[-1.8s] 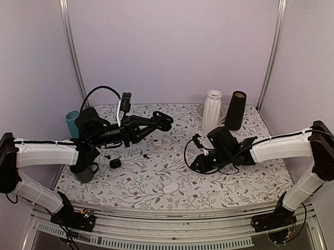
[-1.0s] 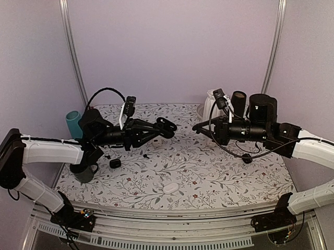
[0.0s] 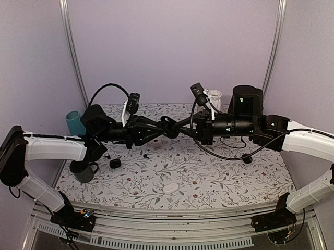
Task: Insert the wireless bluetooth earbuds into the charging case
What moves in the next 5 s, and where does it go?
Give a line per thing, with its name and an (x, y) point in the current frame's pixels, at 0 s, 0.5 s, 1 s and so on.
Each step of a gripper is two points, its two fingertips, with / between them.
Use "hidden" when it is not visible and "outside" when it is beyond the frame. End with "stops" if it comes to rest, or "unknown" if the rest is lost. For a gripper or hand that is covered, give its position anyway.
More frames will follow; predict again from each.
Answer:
black oval charging case: (169, 127) (170, 128) (169, 127) (169, 125) (169, 125) (168, 123) (168, 120) (168, 120) (164, 114) (162, 109) (162, 105)
black earbud: (173, 128) (172, 128) (172, 127) (171, 126) (171, 126) (170, 125) (170, 125) (170, 125) (167, 118) (166, 112) (165, 108)
robot's left gripper: (164, 128)/(163, 131) (165, 129)/(163, 132) (164, 127)/(163, 131) (164, 126)/(162, 129) (164, 126)/(162, 129) (163, 124)/(162, 127) (162, 121)/(161, 125) (161, 122)/(160, 125) (158, 116)/(157, 120) (155, 108)/(157, 113) (157, 109)/(159, 114)
robot's right gripper: (175, 128)/(175, 127) (174, 129)/(174, 128) (173, 127)/(174, 126) (172, 126)/(173, 125) (172, 128)/(174, 125) (171, 129)/(174, 125) (181, 116)/(187, 110) (181, 114)/(188, 111) (179, 114)/(184, 115) (176, 107)/(176, 116) (171, 105)/(170, 115)

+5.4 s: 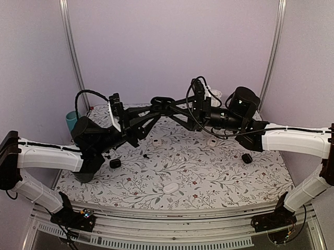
black oval charging case: (163, 106) (163, 106) (162, 105) (161, 104) (164, 105) (168, 111) (169, 113) stops
black earbud: (166, 108) (167, 108) (166, 107) (165, 106) (168, 108) (171, 115) (172, 118) hidden hidden hidden (171, 118)
robot's left gripper: (157, 109)/(159, 114) (158, 109)/(160, 114) (157, 108)/(159, 113) (156, 106)/(158, 111) (158, 107)/(159, 112) (162, 113)/(161, 118) (162, 114)/(161, 119) (161, 112)/(160, 116) (161, 111)/(160, 115) (161, 111)/(160, 114) (161, 115)/(160, 118)
robot's right gripper: (171, 105)/(169, 114) (170, 107)/(169, 112) (170, 108)/(169, 111) (172, 107)/(171, 112) (179, 103)/(179, 108) (188, 90)/(189, 93) (175, 98)/(176, 98) (172, 105)/(172, 104) (171, 108)/(171, 107) (167, 116)/(168, 114) (177, 102)/(180, 100)

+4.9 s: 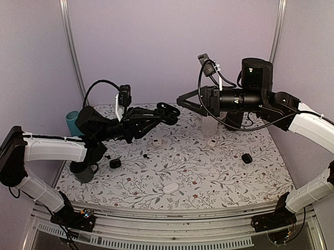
robot's left gripper: (161, 115)/(160, 118) (163, 118)/(162, 122) (165, 119)/(164, 122) (164, 117)/(163, 120) (165, 115)/(165, 118) (166, 114)/(165, 117) (166, 114)/(166, 116) (166, 114)/(166, 116) (166, 113)/(165, 115) (166, 110)/(165, 112) (166, 110)/(166, 112)
robot's right gripper: (177, 101)/(180, 100) (180, 112)/(181, 110) (178, 118)/(180, 116) (176, 117)/(180, 115) (176, 117)/(181, 115) (174, 117)/(179, 115) (174, 116)/(178, 115) (176, 115)/(177, 115) stops

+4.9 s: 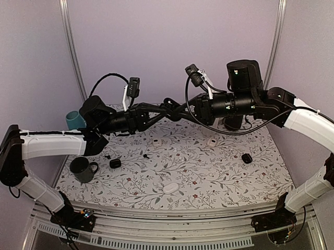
black oval charging case: (172, 109) (172, 110) (172, 110) (173, 112) (173, 113) (171, 114) (171, 114) (171, 116) (171, 118) (172, 120) (174, 123)
black earbud: (174, 113) (174, 113) (174, 114) (176, 116) hidden hidden hidden hidden hidden (174, 124) (176, 127)
robot's left gripper: (166, 110)/(166, 112) (167, 110)/(166, 112) (167, 111)/(166, 114) (167, 113)/(166, 115) (165, 113)/(164, 116) (165, 113)/(164, 117) (165, 113)/(164, 116) (166, 115)/(164, 118) (166, 117)/(164, 121) (166, 120)/(164, 124) (168, 123)/(166, 126)
robot's right gripper: (174, 114)/(176, 112) (173, 116)/(177, 112) (175, 114)/(181, 110) (186, 103)/(190, 100) (183, 112)/(186, 111) (181, 111)/(183, 109) (180, 111)/(182, 109) (175, 112)/(176, 111) (174, 119)/(178, 115) (176, 116)/(182, 112) (182, 105)/(185, 103)

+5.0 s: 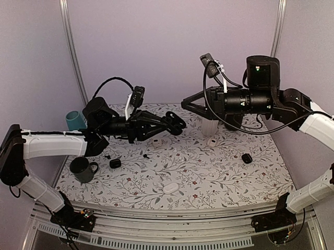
robot's right gripper: (181, 105)/(184, 104) (171, 120)/(172, 119) (171, 120)/(172, 119) (171, 119)/(171, 119) (171, 119)/(172, 119) (170, 119)/(172, 118) (180, 110)/(183, 108) (180, 125)/(181, 124) stops

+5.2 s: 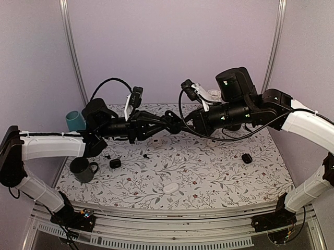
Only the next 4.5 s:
black oval charging case: (173, 122) (171, 120) (170, 118) (169, 119) (169, 120) (170, 120) (172, 120) (184, 124) (204, 130) (231, 140)
robot's left gripper: (167, 123)/(166, 126) (166, 121)/(166, 124) (165, 118)/(164, 122) (164, 118)/(163, 122) (165, 119)/(164, 122) (167, 119)/(166, 121) (167, 118)/(166, 120) (167, 114)/(167, 121) (161, 110)/(165, 117) (159, 109)/(163, 116)
robot's right gripper: (178, 127)/(181, 125) (178, 127)/(183, 124) (190, 113)/(196, 111) (180, 115)/(184, 112) (178, 117)/(183, 112) (175, 125)/(179, 122) (172, 122)/(174, 121) (177, 127)/(179, 126) (206, 129)/(209, 130) (235, 141)/(237, 143)

